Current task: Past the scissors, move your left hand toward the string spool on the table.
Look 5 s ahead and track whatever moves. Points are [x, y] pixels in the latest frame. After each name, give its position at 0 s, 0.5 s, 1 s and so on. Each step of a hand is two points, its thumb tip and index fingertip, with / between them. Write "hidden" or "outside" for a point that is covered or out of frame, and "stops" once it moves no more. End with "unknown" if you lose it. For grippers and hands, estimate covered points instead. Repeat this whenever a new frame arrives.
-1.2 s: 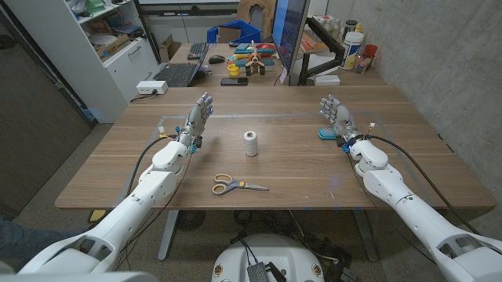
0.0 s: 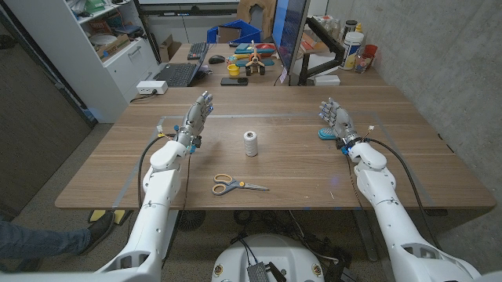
left robot hand: [206, 96]/[206, 91] [208, 95]/[208, 90] [211, 93]/[210, 88] [215, 90]/[214, 86] [219, 87]/[218, 83] [223, 86]/[222, 82] [227, 85]/[225, 81] [232, 87]/[230, 81] [237, 89]/[235, 82] [242, 92]/[239, 83] [247, 95]/[243, 85]

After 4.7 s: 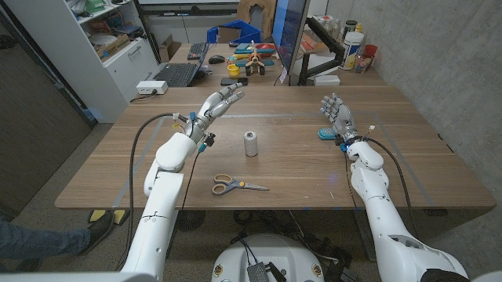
left robot hand: [244, 93]/[241, 84] [249, 96]/[245, 85] [253, 99]/[249, 86] [256, 101]/[252, 87] [259, 103]/[254, 89] [261, 105]/[257, 90] [263, 108]/[259, 93] [264, 112]/[260, 97] [266, 115]/[262, 100] [267, 118]/[263, 104] [267, 121]/[264, 107]

